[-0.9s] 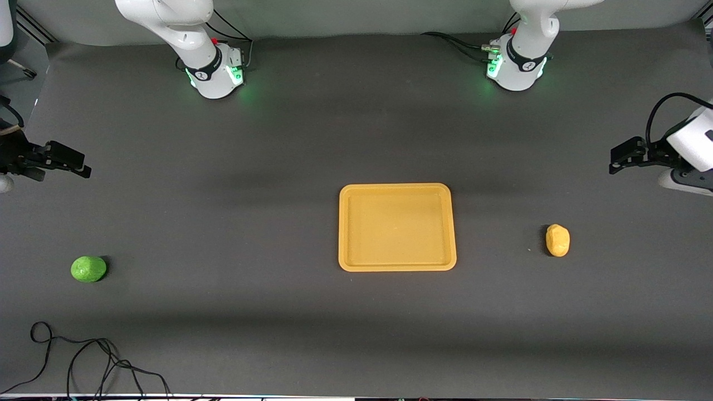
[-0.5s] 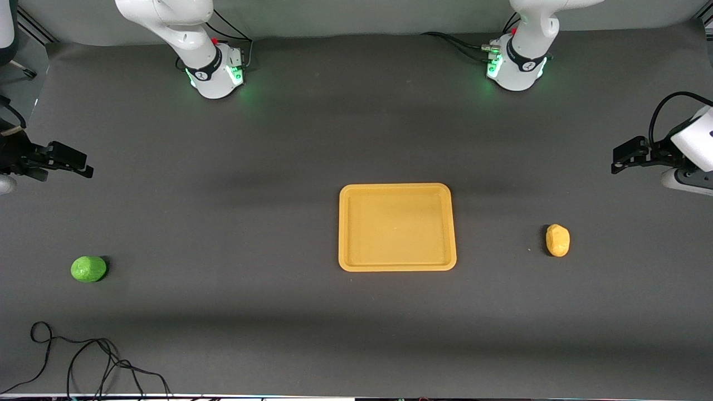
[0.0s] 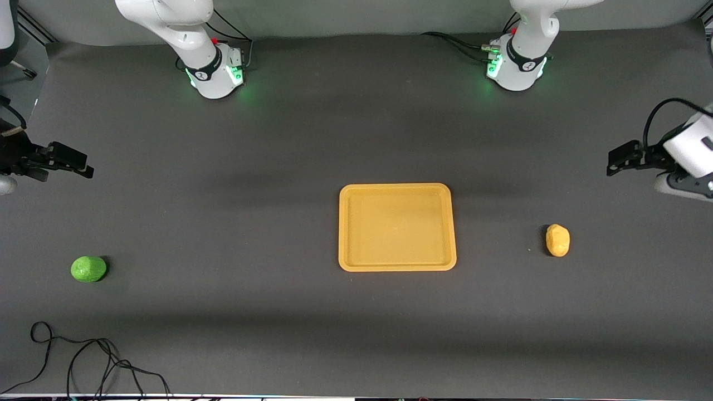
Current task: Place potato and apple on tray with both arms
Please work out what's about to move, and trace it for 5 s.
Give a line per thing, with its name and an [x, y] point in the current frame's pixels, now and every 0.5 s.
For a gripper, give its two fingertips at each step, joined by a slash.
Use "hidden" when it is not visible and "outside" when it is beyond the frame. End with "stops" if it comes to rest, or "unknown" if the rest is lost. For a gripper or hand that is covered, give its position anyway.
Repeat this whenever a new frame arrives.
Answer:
yellow potato: [557, 239] [557, 239] [557, 239] [556, 238] [555, 235] [516, 233] [462, 232] [451, 230] [439, 228] [433, 227] [433, 227]
green apple: [88, 268] [88, 268] [88, 268] [88, 268] [88, 268] [88, 268] [86, 268] [65, 263] [43, 259] [39, 242] [99, 221]
robot's left gripper: [611, 172]/[657, 180] [579, 204]/[618, 208] [547, 223]/[579, 225] [542, 239]/[573, 243] [544, 247]/[561, 250] [523, 248]/[542, 247] [445, 244]/[462, 241] [425, 234]/[442, 232] [422, 235]/[447, 232] [498, 232]/[532, 230] [615, 196]/[660, 197]
robot's right gripper: [48, 177]/[89, 174] [49, 179]/[90, 176] [3, 201]/[43, 199] outside [5, 256]/[40, 252] [51, 270]/[81, 268] [65, 271]/[93, 268] [72, 272]/[96, 270] [62, 276]/[81, 273] outside/[15, 224] [73, 225]/[99, 221]

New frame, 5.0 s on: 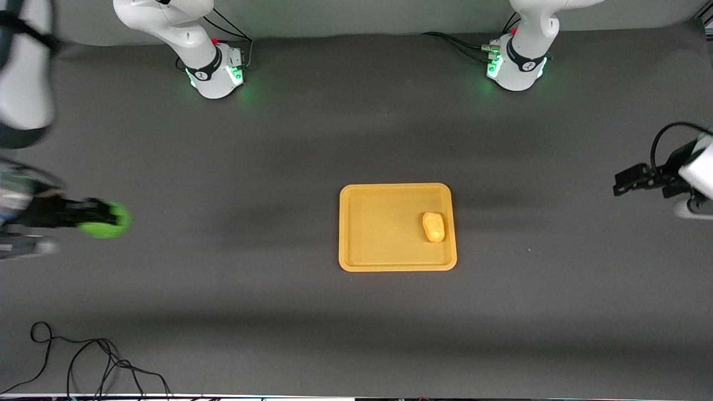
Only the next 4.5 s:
green apple: [104, 219] [270, 216] hidden hidden [390, 229] stops
robot's left gripper: [616, 193]/[662, 195] [622, 170]/[672, 175] [621, 162]/[670, 167] [619, 161]/[668, 166] [621, 160]/[669, 165] [621, 160]/[669, 166] [628, 161]/[676, 165] stops
robot's right gripper: [86, 225]/[111, 221] [258, 216]/[283, 219] [378, 203]/[400, 205] [386, 224]/[406, 225] [382, 231]/[402, 232] [375, 231]/[403, 232] [358, 203]/[395, 206] [228, 190]/[270, 197] [95, 184]/[134, 188] [48, 185]/[87, 188]

